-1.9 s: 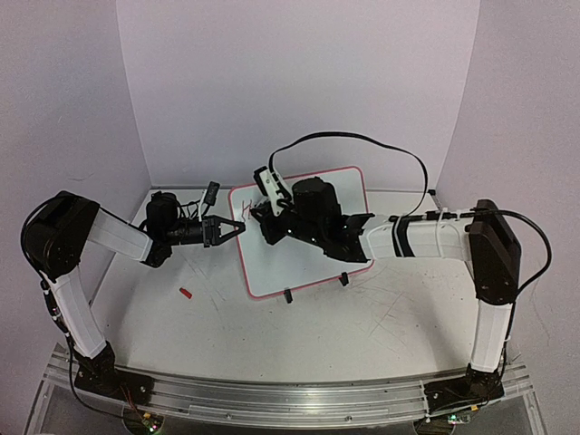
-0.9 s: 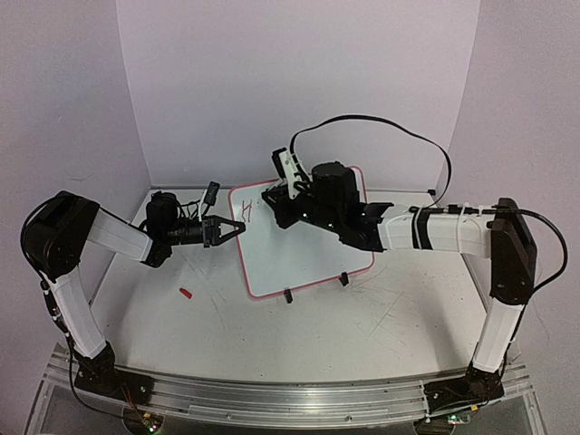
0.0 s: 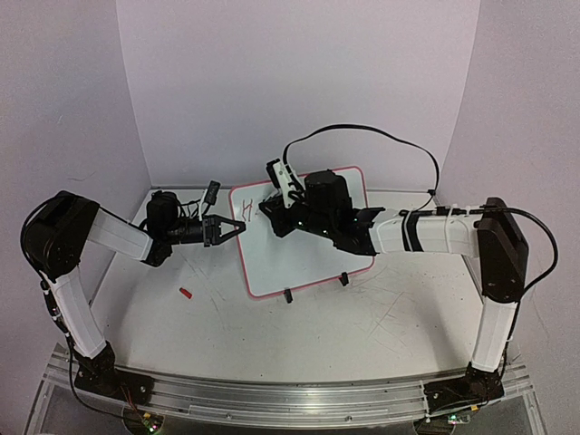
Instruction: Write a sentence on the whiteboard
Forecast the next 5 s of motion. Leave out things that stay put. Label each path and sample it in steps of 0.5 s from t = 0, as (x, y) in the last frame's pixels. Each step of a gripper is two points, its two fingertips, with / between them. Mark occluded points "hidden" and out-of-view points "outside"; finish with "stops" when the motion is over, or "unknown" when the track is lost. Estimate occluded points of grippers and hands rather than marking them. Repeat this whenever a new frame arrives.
robot's right gripper: (262, 205)/(264, 204) (262, 205)/(264, 203) (262, 205)/(264, 203) (263, 204)/(266, 202) (265, 200)/(268, 198) (264, 198)/(267, 196) (262, 200)/(265, 198) (261, 206)/(263, 204) (263, 203)/(266, 202) (265, 200)/(268, 199) (266, 193)/(269, 191)

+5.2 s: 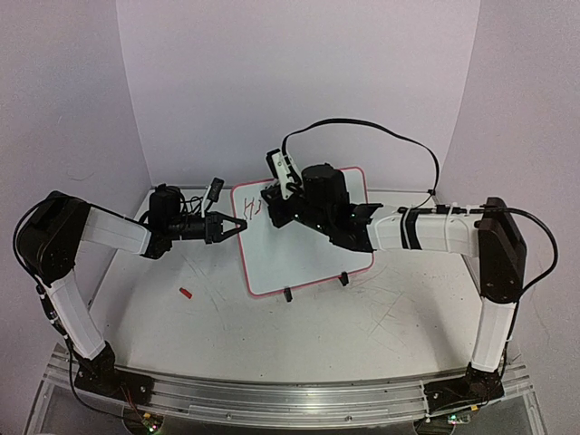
red whiteboard marker: (271, 187) (270, 188) (269, 199) (275, 198) (282, 194) (285, 189) (283, 189) (280, 190) (278, 197) (279, 197) (283, 192)
robot's right gripper: (265, 192)/(268, 191) (263, 194)/(266, 193) (262, 205)/(265, 204) (268, 205)/(270, 204) (277, 196)/(280, 195) (279, 195)/(282, 194) (277, 192)/(279, 191) (272, 196)/(275, 195) (271, 204)/(274, 203) (273, 203)/(275, 202) (276, 199)/(279, 198)

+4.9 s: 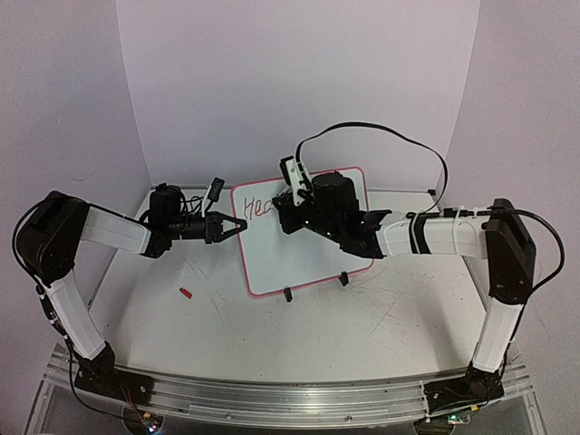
red whiteboard marker: (283, 194) (284, 188) (285, 188) (289, 190) (294, 187) (293, 186) (290, 190) (289, 188) (289, 187) (288, 185) (289, 190)
robot's right gripper: (276, 199)/(279, 198) (279, 192)/(281, 191) (279, 194)/(282, 193) (282, 201)/(284, 200) (285, 191)/(287, 190) (283, 193)/(286, 192) (281, 197)/(283, 196) (279, 195)/(282, 194) (281, 191)/(284, 190) (281, 190)/(284, 189) (282, 197)/(285, 196)

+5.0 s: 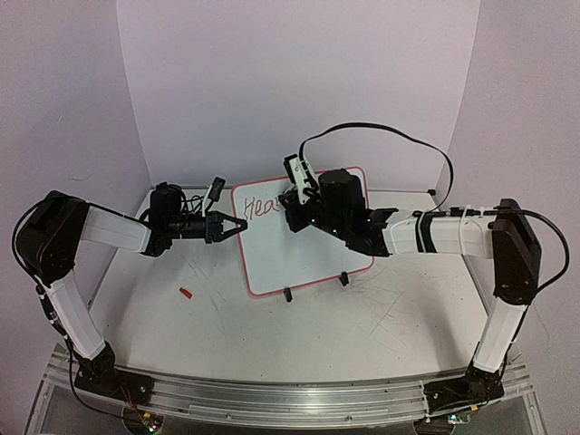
red whiteboard marker: (289, 190) (289, 198) (290, 194) (294, 188) (298, 178) (296, 178) (295, 182) (298, 190) (303, 192) (296, 185) (295, 183)
robot's right gripper: (282, 197)/(285, 196) (282, 205)/(285, 204) (282, 200)/(285, 199) (285, 193)/(288, 192) (291, 184)/(294, 183) (288, 183)/(291, 182) (288, 186)/(290, 185) (291, 197)/(294, 196) (297, 199)/(300, 198) (287, 190)/(290, 190) (286, 190)/(289, 189)

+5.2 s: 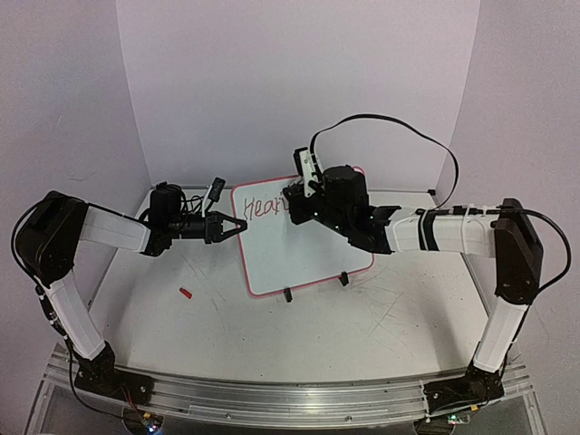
red whiteboard marker: (295, 183) (323, 167) (325, 177) (322, 193) (307, 203) (287, 214) (302, 200) (325, 182) (323, 178) stops
robot's right gripper: (287, 190)/(290, 189) (309, 180)/(312, 179) (297, 200)/(300, 198) (313, 202)/(316, 201) (297, 212)/(300, 210) (270, 230)/(273, 228) (288, 212)/(291, 210) (322, 183)/(324, 182) (314, 183)/(317, 182) stops

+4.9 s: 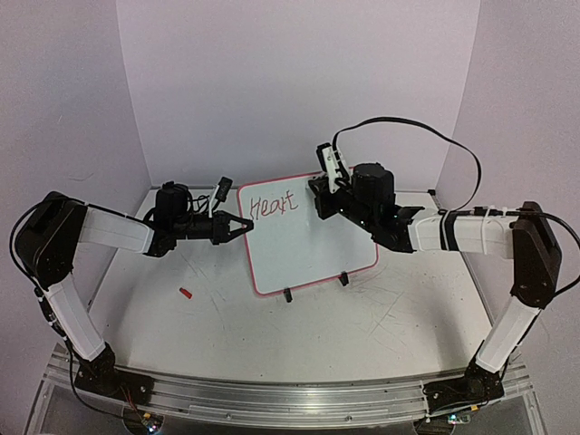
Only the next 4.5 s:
red whiteboard marker: (318, 177) (320, 187) (321, 186) (323, 184) (325, 184) (326, 189) (330, 188) (334, 182) (331, 183) (331, 189)
robot's right gripper: (311, 182)/(314, 181) (313, 192)/(315, 191) (314, 201)/(316, 199) (315, 192)/(318, 191) (319, 188)/(321, 187) (320, 196)/(323, 195) (322, 194)/(325, 193) (325, 188)/(328, 187) (322, 189)/(325, 188) (323, 196)/(326, 195)

